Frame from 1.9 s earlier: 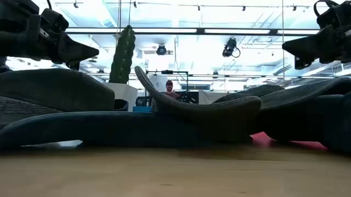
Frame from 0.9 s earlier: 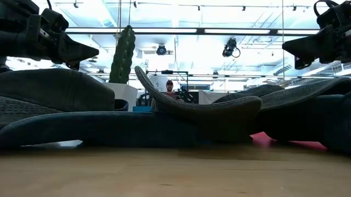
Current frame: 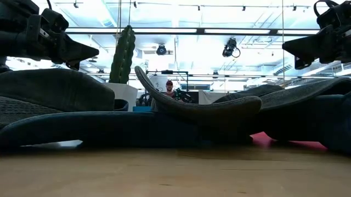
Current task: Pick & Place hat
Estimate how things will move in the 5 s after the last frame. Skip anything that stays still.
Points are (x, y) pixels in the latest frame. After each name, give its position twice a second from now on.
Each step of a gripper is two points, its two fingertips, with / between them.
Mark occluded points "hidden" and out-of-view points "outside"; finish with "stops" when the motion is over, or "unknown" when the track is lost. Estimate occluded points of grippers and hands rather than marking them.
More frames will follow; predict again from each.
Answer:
robot's left gripper: (99, 52)/(99, 52) (99, 52)/(99, 52) (99, 44)/(99, 44) (99, 23)/(99, 23) outside outside outside outside outside outside outside
robot's right gripper: (285, 46)/(283, 47) (285, 45)/(283, 46) (283, 34)/(281, 36) (281, 20)/(280, 23) outside outside outside (289, 0)/(283, 7) outside outside outside/(318, 36)

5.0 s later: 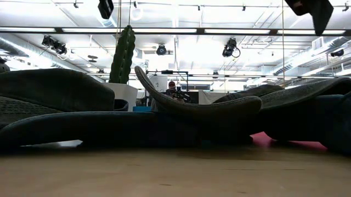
dark gray baseball cap: (285, 103) (285, 103) (285, 103) (285, 104) (284, 102) (282, 97) (257, 67) (228, 28) (222, 5) (206, 0) (189, 0)
robot's right gripper: outside/(318, 36) outside/(327, 50) outside/(320, 56) outside/(327, 88) (323, 96)/(295, 84) (297, 85)/(295, 84) (268, 34)/(267, 34) outside outside outside outside

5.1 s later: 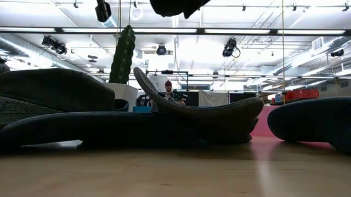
dark gray baseball cap: (185, 0) hidden hidden hidden hidden hidden hidden hidden hidden hidden (176, 21)
robot's right gripper: outside outside outside outside outside outside outside outside outside outside (254, 2)/(255, 5)

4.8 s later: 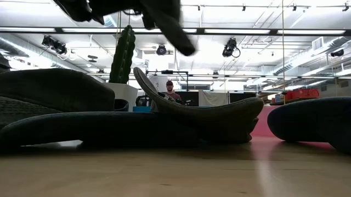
dark gray baseball cap: (166, 18) (190, 24) (200, 28) (194, 34) (189, 48) (189, 60) (192, 69) (184, 80) (178, 82) (173, 86) (173, 94)
robot's left gripper: outside outside outside outside (198, 23)/(199, 21) (194, 20)/(195, 18) (205, 45)/(206, 44) (195, 56)/(196, 55) (193, 59)/(194, 58) (189, 63)/(190, 62) (189, 79)/(190, 78)
robot's right gripper: outside (257, 3)/(258, 7) (258, 3)/(258, 7) (258, 3)/(258, 7) (258, 3)/(258, 7) (258, 3)/(258, 7) (255, 1)/(256, 5) stops

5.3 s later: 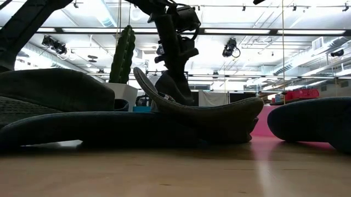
dark gray baseball cap: (173, 99) (172, 102) (172, 103) (171, 104) (168, 106) (166, 107) stops
robot's left gripper: (181, 80)/(183, 80) (178, 90)/(179, 90) (172, 89)/(173, 90) (178, 89)/(179, 90) (170, 99)/(171, 100) (165, 102)/(166, 103) (163, 104)/(165, 105) (155, 98)/(162, 103) (174, 63)/(185, 60) (180, 20)/(184, 11) outside
robot's right gripper: (255, 0)/(255, 5) (253, 11)/(254, 15) (244, 9)/(244, 15) (244, 10)/(244, 15) (243, 8)/(243, 13) (243, 8)/(243, 13) (243, 8)/(243, 13) (243, 8)/(243, 13) (250, 10)/(249, 14) (258, 7)/(257, 12) (261, 13)/(258, 19)

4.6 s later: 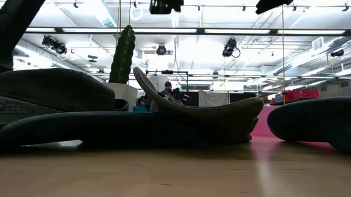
brownish gray baseball cap: (202, 114) (202, 114) (202, 114) (202, 114) (202, 115) (200, 117) (192, 119) (198, 58) (192, 0) hidden hidden
robot's left gripper: (178, 11)/(180, 5) outside (163, 19)/(183, 6) (145, 29)/(171, 22) (127, 59)/(153, 58) (131, 100)/(160, 100) (150, 96)/(158, 96) (171, 35)/(172, 34) outside outside outside
robot's right gripper: (258, 9)/(258, 14) (260, 13)/(257, 19) (257, 7)/(253, 13) (261, 6)/(256, 11) (263, 4)/(257, 11) outside/(261, 6) outside/(265, 1) outside outside outside outside

